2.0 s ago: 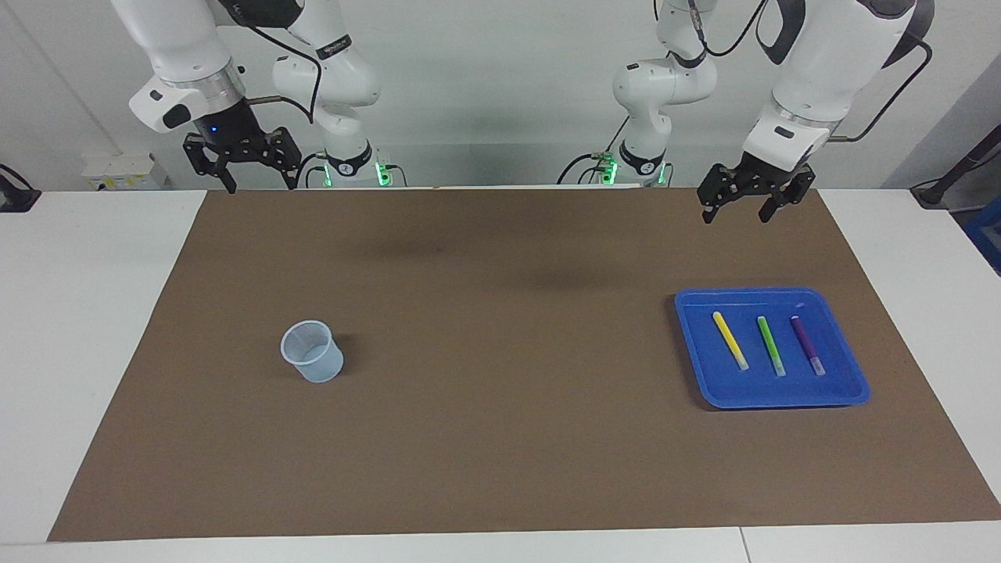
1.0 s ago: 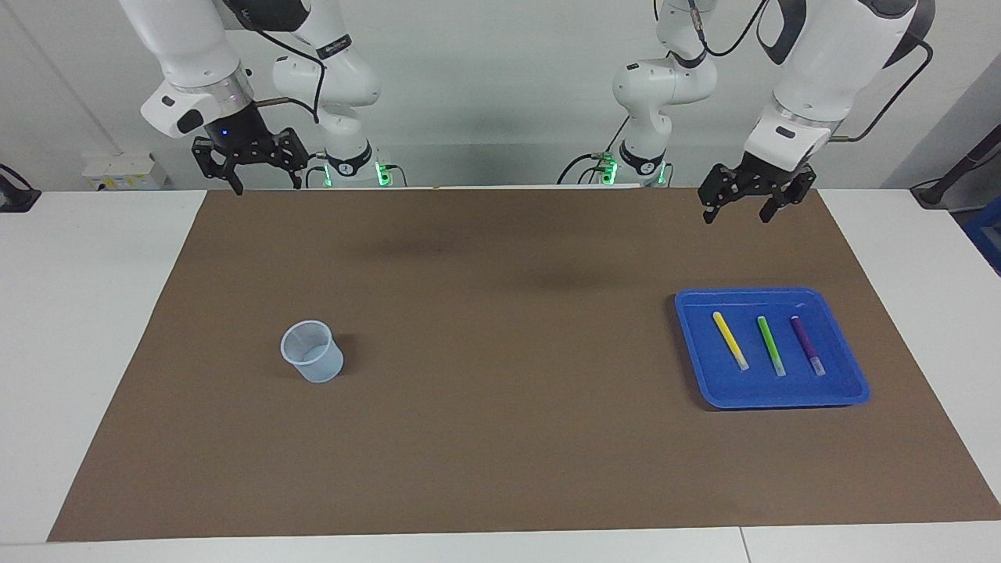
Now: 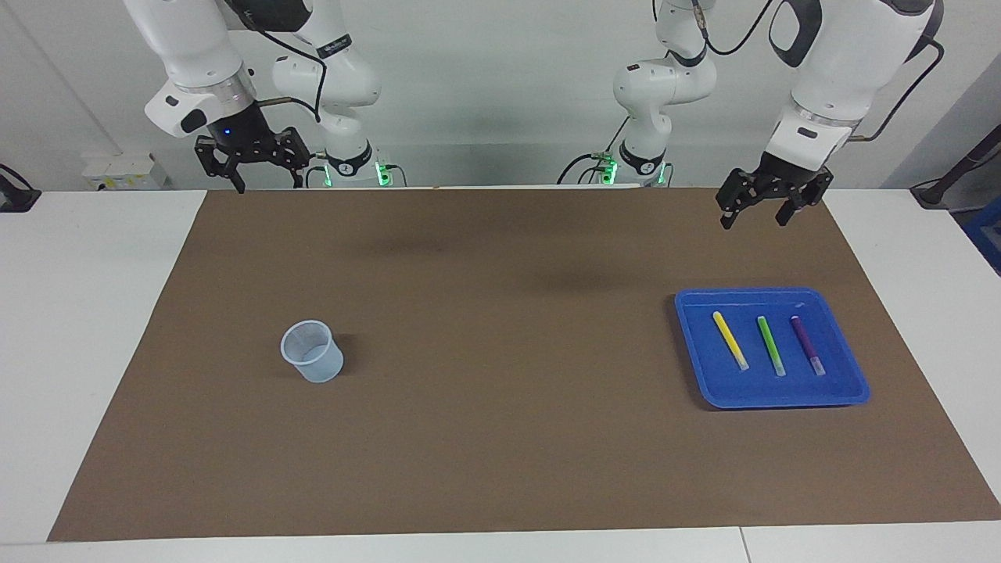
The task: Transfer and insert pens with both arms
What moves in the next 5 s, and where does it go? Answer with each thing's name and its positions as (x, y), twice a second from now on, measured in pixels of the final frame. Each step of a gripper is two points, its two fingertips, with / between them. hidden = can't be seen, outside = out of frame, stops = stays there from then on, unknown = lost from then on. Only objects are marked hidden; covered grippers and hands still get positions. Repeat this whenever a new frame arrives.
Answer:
yellow pen: (730, 341) (730, 341) (730, 341) (730, 341) (730, 341) (730, 341) (730, 341) (729, 341) (735, 339) (736, 335) (678, 307)
robot's left gripper: (731, 230)/(782, 226) (741, 282)/(789, 275) (734, 306)/(777, 299) (724, 327)/(764, 320) (718, 337)/(750, 330) (716, 342)/(748, 336) (718, 346)/(739, 342) (724, 346)/(731, 345) (728, 343)/(735, 342) (733, 337)/(740, 335) (674, 311)/(679, 308)

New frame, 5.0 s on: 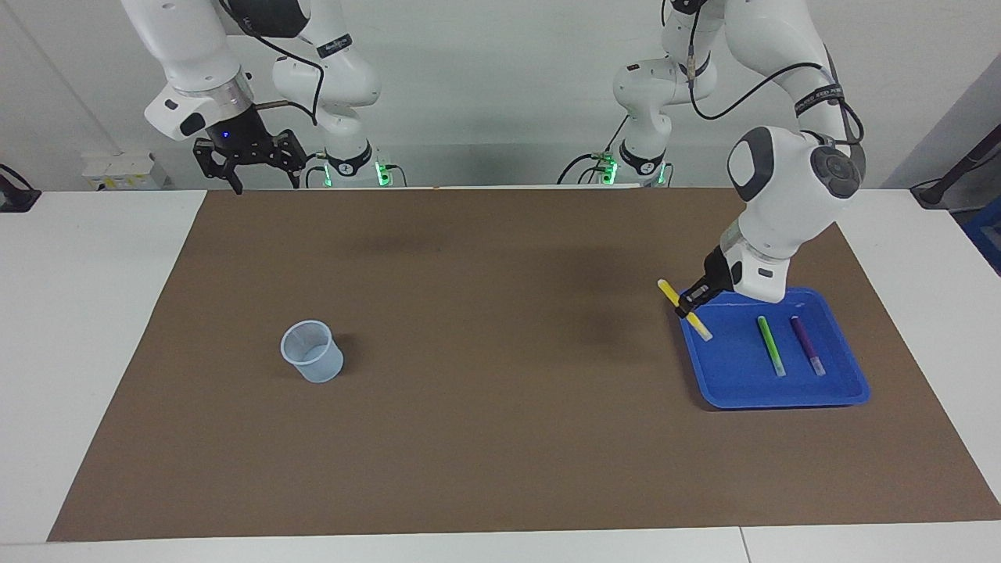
yellow pen: (685, 310) (607, 285) (522, 268) (462, 255) (420, 250) (396, 233) stops
robot's left gripper: (681, 315)/(686, 311) (593, 289)/(597, 283) (524, 277)/(525, 270) (453, 262)/(453, 256) (420, 259)/(419, 253) (389, 237)/(388, 232) stops
robot's right gripper: (242, 190)/(295, 185) (263, 193)/(308, 181) (292, 206)/(331, 184) (352, 258)/(393, 235) (364, 243)/(405, 217) (367, 239)/(402, 216) (360, 233)/(388, 215) (357, 228)/(380, 213) (360, 227)/(379, 214) stops

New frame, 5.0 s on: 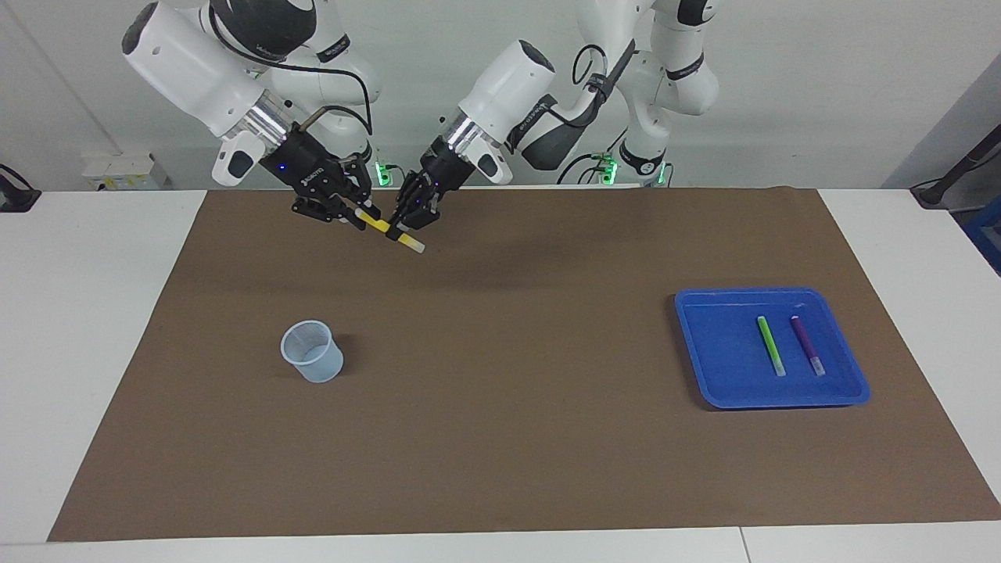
yellow pen: (389, 231) (388, 230) (385, 231) (341, 241) (302, 261) (285, 298) (289, 327) (299, 344) (307, 350) stops
robot's left gripper: (389, 238)/(387, 233) (389, 239)/(387, 234) (390, 241)/(387, 230) (426, 268)/(413, 240) (466, 293)/(458, 263) (547, 317)/(549, 285) (616, 319)/(628, 289) (709, 308)/(734, 285) (742, 310)/(770, 289) (757, 317)/(782, 296) (767, 321)/(809, 308)
robot's right gripper: (365, 225)/(377, 217) (368, 223)/(376, 218) (362, 225)/(370, 220) (337, 230)/(346, 225) (277, 246)/(288, 243) (270, 291)/(280, 289) (271, 321)/(281, 319) (257, 331)/(296, 323) (228, 289)/(282, 279) (203, 247)/(261, 240) (243, 236)/(299, 231)

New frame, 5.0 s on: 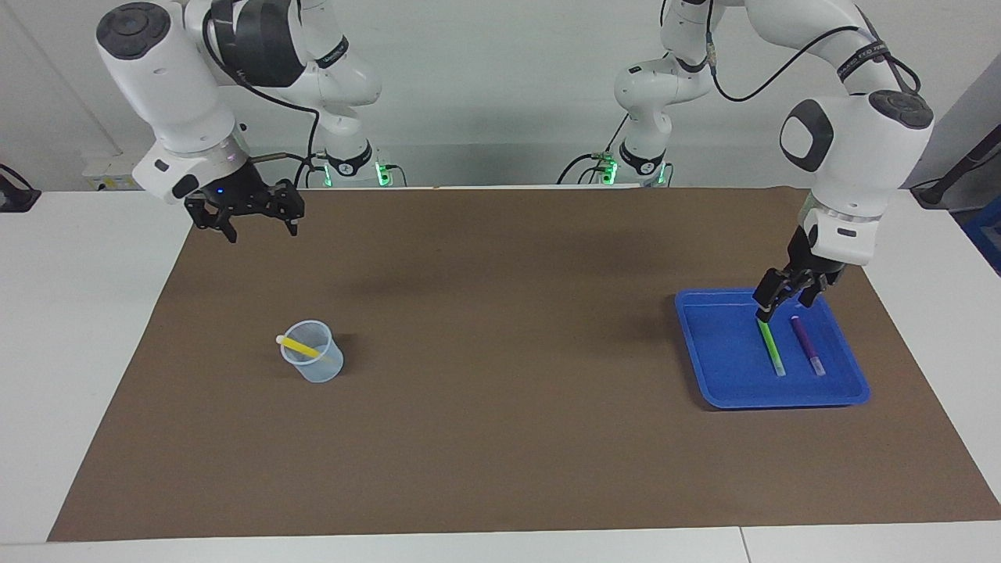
green pen: (771, 346) (771, 346) (771, 346) (771, 346) (771, 346) (771, 346) (772, 346) (755, 347) (693, 332) (598, 310) (517, 292)
robot's left gripper: (766, 319)/(806, 306) (774, 337)/(823, 332) (775, 350)/(820, 348) (761, 350)/(804, 351) (760, 352)/(792, 352) (769, 353)/(780, 353) (773, 352)/(780, 352) (760, 355)/(767, 354) (696, 342)/(701, 339) (582, 314)/(586, 309) (513, 302)/(514, 296)
robot's right gripper: (238, 237)/(294, 231) (241, 235)/(297, 231) (242, 236)/(298, 231) (243, 236)/(299, 231) (243, 236)/(299, 231) (243, 236)/(299, 231) (240, 236)/(296, 231) (235, 235)/(290, 231) (264, 239)/(316, 230) (325, 253)/(368, 240) (358, 260)/(395, 241)

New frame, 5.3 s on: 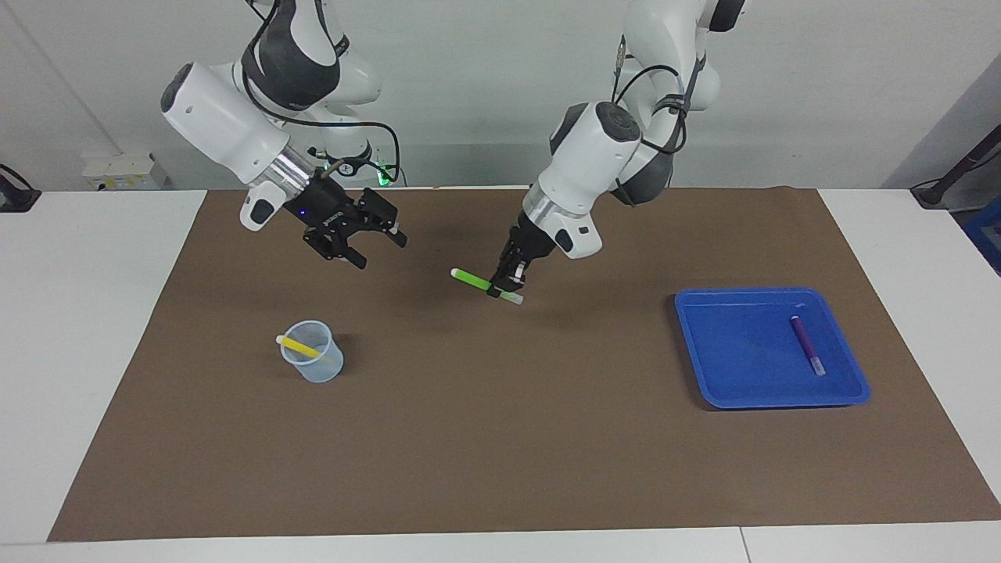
green pen: (486, 286) (455, 278) (423, 271) (416, 267) (411, 266) (411, 267) (410, 267) (405, 268) (371, 278) (309, 294) (288, 318)
robot's left gripper: (465, 289)/(465, 283) (437, 283)/(436, 277) (429, 280)/(428, 275) (419, 275)/(418, 269) (416, 275)/(416, 269) (417, 277)/(416, 272) (417, 278)/(416, 272) (416, 279)/(414, 271) (433, 288)/(425, 259) (496, 323)/(475, 291) (587, 355)/(558, 323)
robot's right gripper: (383, 265)/(421, 244) (390, 265)/(429, 243) (390, 267)/(424, 248) (382, 271)/(409, 256) (386, 270)/(406, 260) (388, 270)/(403, 262) (393, 268)/(401, 263) (386, 269)/(394, 265) (355, 278)/(364, 275) (289, 292)/(300, 289) (272, 317)/(283, 314)

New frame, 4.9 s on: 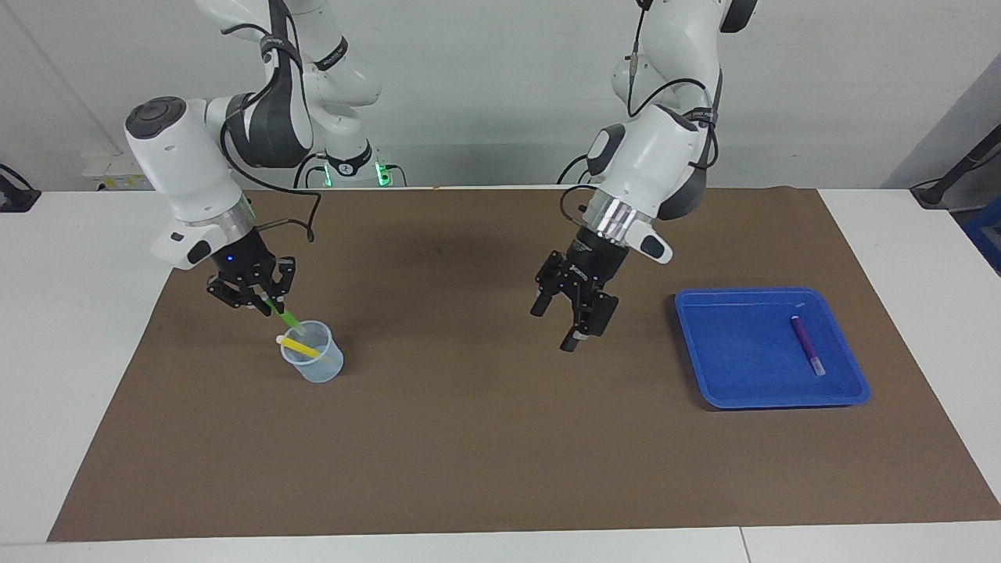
green pen: (286, 314) (296, 331) (308, 347) stops
robot's left gripper: (564, 349)/(535, 317) (616, 357)/(603, 326) (667, 349)/(672, 323) (717, 340)/(740, 320) (769, 322)/(811, 314) (789, 324)/(838, 320) (791, 341)/(835, 339) (791, 341)/(829, 339) (788, 343)/(817, 342) (788, 344)/(814, 343) (794, 345)/(806, 344)
robot's right gripper: (268, 312)/(280, 309) (278, 326)/(289, 324) (264, 332)/(304, 321) (229, 286)/(284, 274) (221, 239)/(278, 231) (222, 237)/(279, 229) (220, 237)/(277, 229) (214, 236)/(270, 230) stops

